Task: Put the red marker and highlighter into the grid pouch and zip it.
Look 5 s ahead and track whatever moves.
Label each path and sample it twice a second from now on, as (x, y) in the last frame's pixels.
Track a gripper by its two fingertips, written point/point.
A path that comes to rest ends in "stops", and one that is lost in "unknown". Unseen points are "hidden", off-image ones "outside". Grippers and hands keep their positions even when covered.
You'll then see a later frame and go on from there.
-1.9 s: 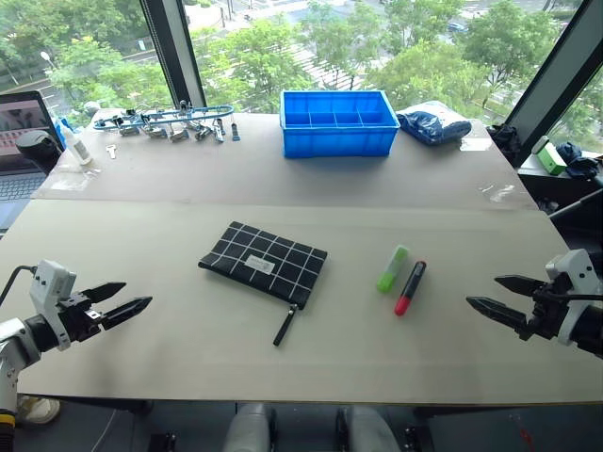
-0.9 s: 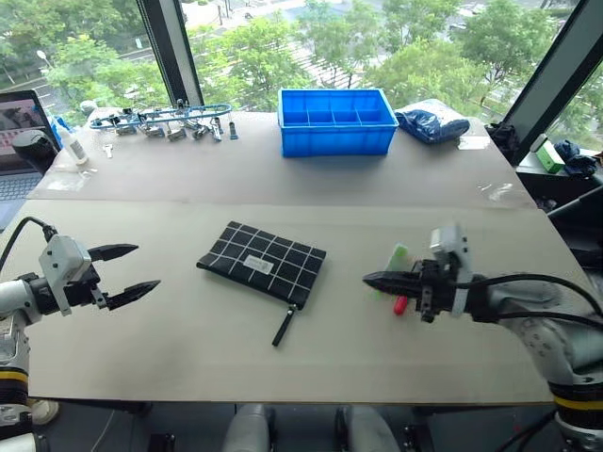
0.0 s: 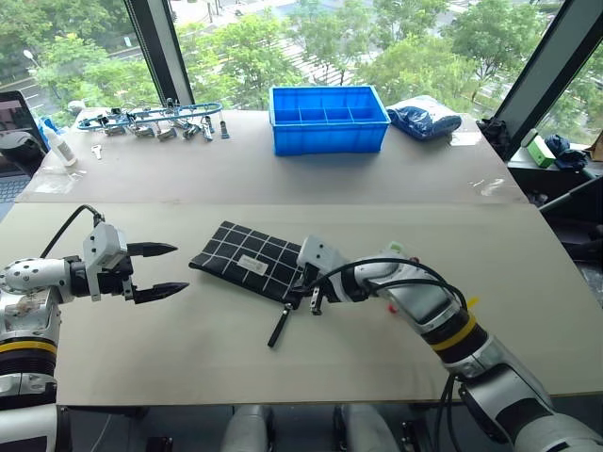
left gripper: (178, 249)/(189, 284) (182, 256)/(192, 292) (189, 257)/(199, 292) (192, 258)/(203, 294) (191, 260)/(202, 295) (193, 260)/(203, 295) (193, 260)/(204, 293) (179, 260)/(193, 291) (176, 268)/(188, 301) (195, 257)/(202, 297) (213, 247)/(214, 290)
right gripper: (290, 287)/(289, 291) (285, 302)/(285, 306) (294, 317)/(294, 321) (269, 302)/(269, 306) (261, 307)/(260, 310) (300, 283)/(299, 285) (317, 254)/(316, 257) (309, 244)/(308, 247) (302, 253)/(301, 256) (298, 256)/(297, 259) (298, 256)/(297, 259)

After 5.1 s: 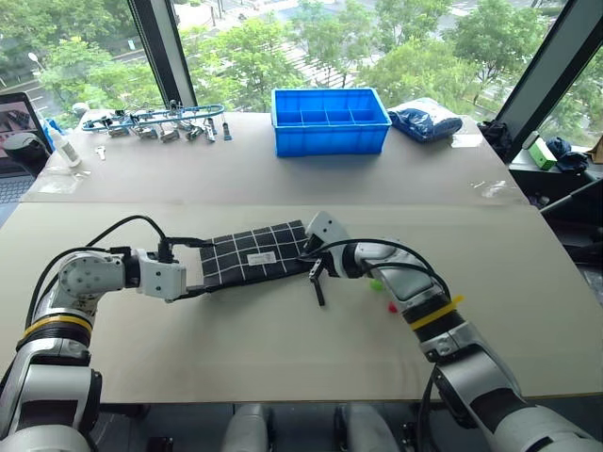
black grid pouch: (260, 256) (261, 256) (263, 256) (264, 253) (267, 245) (267, 237) (272, 234) (277, 230) (281, 227) stops
left gripper: (216, 245)/(217, 289) (229, 253)/(228, 295) (224, 252)/(223, 292) (233, 255)/(232, 285) (231, 263)/(231, 267) (229, 254)/(229, 258) (237, 252)/(238, 255) (246, 249)/(246, 253) (253, 247)/(253, 251) stops
right gripper: (298, 256)/(297, 259) (299, 256)/(298, 259) (300, 256)/(299, 259) (301, 256)/(300, 259) (308, 248)/(305, 252) (328, 213)/(314, 223) (329, 218)/(315, 228) (329, 222)/(316, 232) (325, 229)/(316, 236) (298, 237)/(292, 243) (270, 246)/(268, 250)

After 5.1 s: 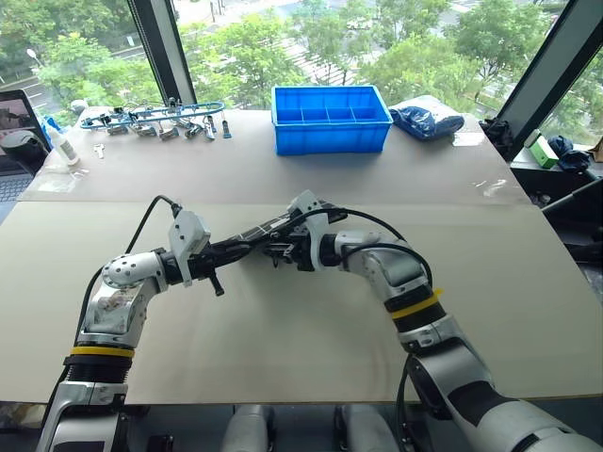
red and black marker: hidden (406, 286) (406, 286) (406, 286) (406, 286) (412, 286) (410, 275) (381, 253) (352, 230) hidden hidden
right gripper: (265, 248)/(263, 251) (341, 236)/(326, 244) (421, 232)/(394, 235) (427, 262)/(402, 262) (418, 278)/(399, 276) (418, 283)/(404, 282) (412, 272)/(403, 274) (380, 249)/(375, 254) (348, 225)/(347, 235) (316, 230)/(316, 241) (299, 232)/(298, 247)

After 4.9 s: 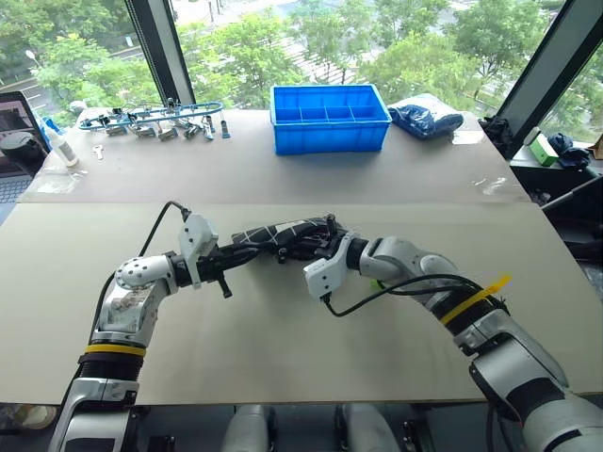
black grid pouch: (289, 236) (288, 218) (295, 232) (293, 230) (294, 231) (294, 232) (293, 231) (291, 231) (290, 231) (283, 227) (284, 224)
green highlighter: (387, 266) (387, 266) (387, 266) (387, 266) (389, 266) (387, 266) (397, 237) (367, 215) (347, 232) (328, 231) (320, 221)
right gripper: (291, 242)/(292, 252) (330, 192)/(323, 223) (388, 233)/(365, 240) (411, 254)/(383, 261) (404, 258)/(383, 258) (394, 265)/(379, 264) (400, 232)/(387, 235) (371, 208)/(365, 222) (350, 223)/(348, 238) (329, 222)/(329, 238) (324, 210)/(324, 227)

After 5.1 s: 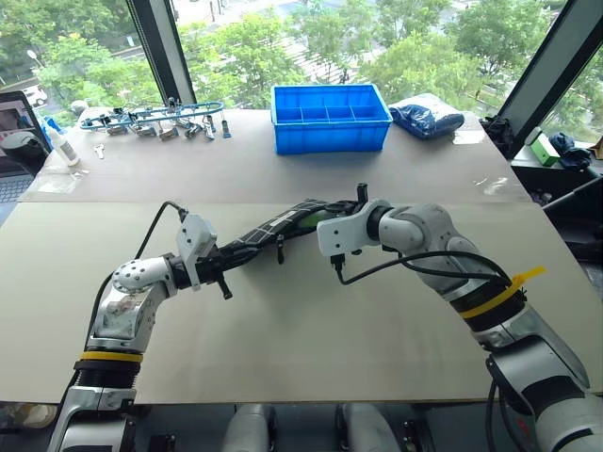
black grid pouch: (285, 224) (284, 232) (294, 228) (301, 229) (301, 232) (301, 232) (301, 233) (302, 234) (324, 248) (316, 249) (309, 257)
green highlighter: (318, 219) hidden (309, 234) hidden hidden hidden hidden hidden hidden hidden hidden
left gripper: (258, 247)/(259, 251) (261, 245)/(262, 250) (266, 246)/(267, 250) (268, 242)/(269, 247) (269, 241)/(269, 246) (269, 240)/(269, 245) (269, 240)/(270, 245) (270, 242)/(271, 247) (277, 245)/(277, 250) (272, 256)/(272, 261) (260, 263)/(263, 273)
right gripper: (324, 207)/(323, 225) (291, 229)/(291, 244) (308, 209)/(303, 241) (331, 230)/(321, 269) (323, 252)/(313, 281) (296, 250)/(290, 266) (277, 248)/(276, 254) (294, 248)/(293, 251) (395, 258)/(394, 262) (418, 262)/(409, 278) (433, 265)/(418, 292)

